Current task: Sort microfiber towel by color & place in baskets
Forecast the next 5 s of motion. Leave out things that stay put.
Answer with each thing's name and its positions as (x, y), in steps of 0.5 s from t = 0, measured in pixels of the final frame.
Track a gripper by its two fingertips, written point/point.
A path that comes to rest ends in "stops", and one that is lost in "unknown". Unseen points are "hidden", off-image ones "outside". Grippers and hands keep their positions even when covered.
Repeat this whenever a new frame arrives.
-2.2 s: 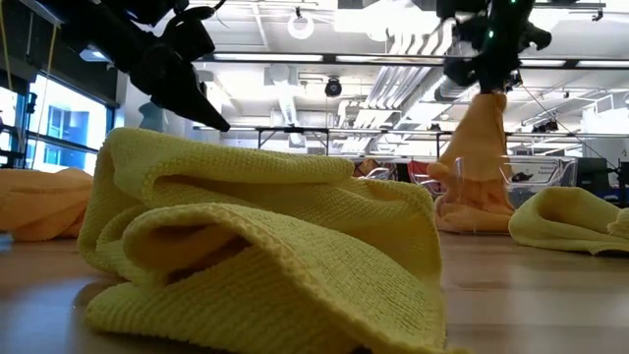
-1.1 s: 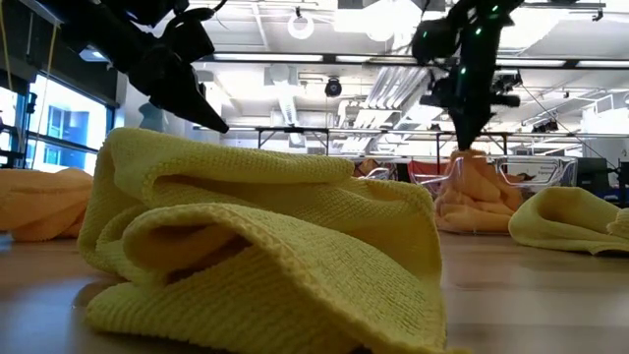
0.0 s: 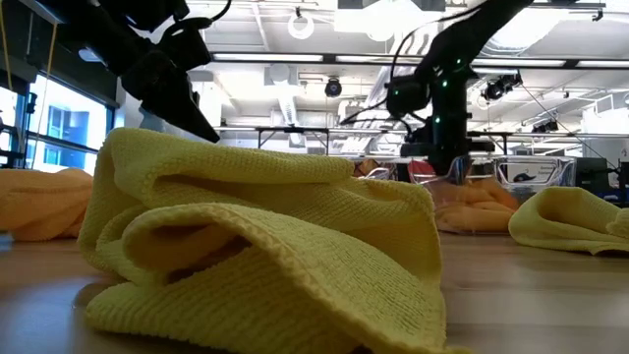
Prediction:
robot's left gripper: (217, 140)/(215, 139) (217, 141)/(214, 140) (227, 131)/(225, 129) (227, 130)/(225, 129) (227, 132)/(227, 131) (225, 135)/(227, 133) (218, 121)/(219, 117) (124, 96)/(123, 89) outside outside outside
robot's right gripper: (450, 196)/(452, 195) (466, 179)/(480, 179) (456, 191)/(470, 192) (462, 211)/(476, 210) (471, 149)/(484, 152) (477, 118)/(483, 130) (481, 113)/(484, 122) (480, 110)/(483, 120) (479, 108)/(482, 118) (478, 105)/(480, 114) (478, 105)/(479, 114)

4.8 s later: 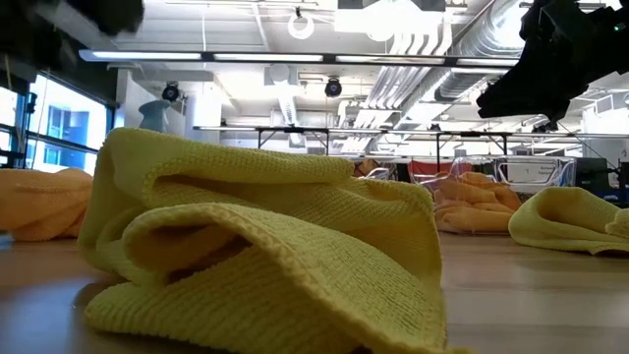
yellow microfiber towel: hidden hidden hidden hidden (80, 55) (243, 68) (322, 96) (338, 149) (341, 181) (339, 190) (340, 193)
robot's left gripper: outside outside outside outside outside outside outside (332, 113)/(332, 113) (340, 194)/(340, 194) (336, 183)/(344, 182) (342, 163)/(353, 161)

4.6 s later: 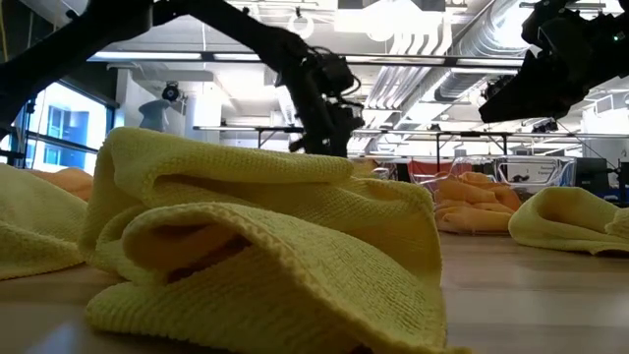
orange microfiber towel: (47, 205) (47, 205) (47, 205) (47, 205) (47, 205) (47, 205) (47, 205) (67, 202) (100, 197) (217, 177) (391, 148)
robot's left gripper: (334, 175)/(344, 173) (340, 175)/(352, 173) (332, 180)/(344, 179) (328, 145)/(337, 143) (247, 129)/(256, 126) (156, 167)/(167, 165) (167, 162)/(168, 167) (162, 184)/(157, 188) (171, 194)/(171, 194) (296, 73)/(296, 73) (383, 31)/(383, 31)
robot's right gripper: (480, 114)/(482, 119) (480, 114)/(482, 120) (482, 118)/(485, 123) (484, 120)/(487, 126) (488, 126)/(491, 134) (485, 121)/(488, 129) (485, 121)/(488, 129) (484, 120)/(487, 127) (482, 117)/(486, 125) (457, 73)/(462, 83) (406, 42)/(410, 57)

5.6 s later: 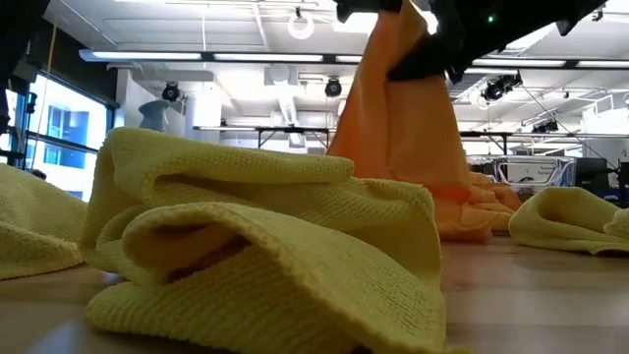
orange microfiber towel: (475, 197) (475, 197) (475, 197) (474, 198) (473, 200) (472, 203) (470, 206) stops
orange microfiber towel: (405, 140) (418, 131) (456, 96) (479, 100) (482, 136) (486, 172) (486, 192) (486, 196) stops
robot's left gripper: (401, 12)/(401, 12) (347, 75)/(349, 70) (281, 114)/(282, 110) (232, 108)/(233, 103) (231, 105)/(231, 100) (231, 106)/(232, 102) (215, 125)/(216, 120) (205, 134)/(206, 129) stops
robot's right gripper: (389, 79)/(389, 80) (407, 61)/(407, 61) (444, 14)/(444, 14) outside (465, 60)/(465, 60) (458, 132)/(458, 132) (481, 199)/(481, 199) (478, 214)/(486, 214) (472, 147)/(488, 150) (480, 189)/(482, 190) (479, 215)/(480, 215)

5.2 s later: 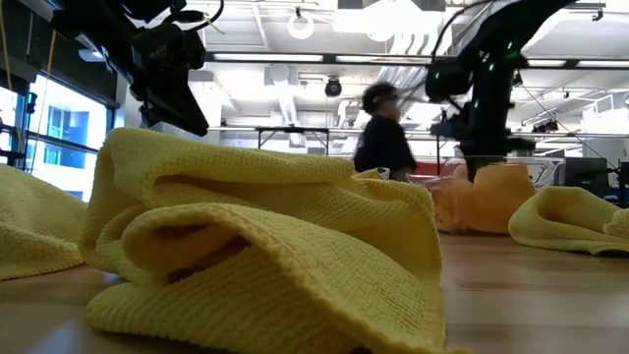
yellow microfiber towel: (30, 224) (30, 224) (30, 224) (30, 224) (30, 224) (30, 224) (30, 225) (36, 221) (106, 175) (294, 98) (330, 113)
robot's left gripper: (205, 134)/(206, 129) (205, 133)/(207, 129) (223, 117)/(224, 113) (225, 117)/(227, 113) (223, 118)/(226, 112) (178, 128)/(173, 124) (68, 195)/(35, 196) outside (155, 135)/(155, 135) (278, 27)/(278, 27) (299, 74)/(299, 74)
robot's right gripper: (476, 188)/(477, 188) (494, 136)/(494, 136) (475, 193)/(475, 193) (458, 211)/(462, 212) (461, 162)/(473, 166) (484, 130)/(495, 136) (477, 115)/(487, 122) (476, 109)/(486, 115) (478, 98)/(485, 105) (476, 115)/(478, 124) (476, 113)/(477, 123)

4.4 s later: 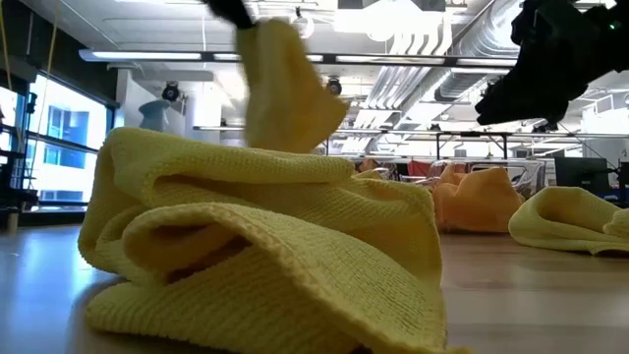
yellow microfiber towel: (285, 98) (328, 98) (338, 173) (336, 180) (334, 185) stops
robot's left gripper: (258, 40)/(258, 40) (301, 52)/(301, 52) (328, 152)/(328, 152) (321, 192)/(323, 192) (326, 156)/(335, 155) (330, 186)/(341, 183) (322, 204)/(334, 202) (326, 166)/(337, 162) (333, 170)/(345, 166) (325, 207)/(337, 204) (324, 202)/(336, 199)

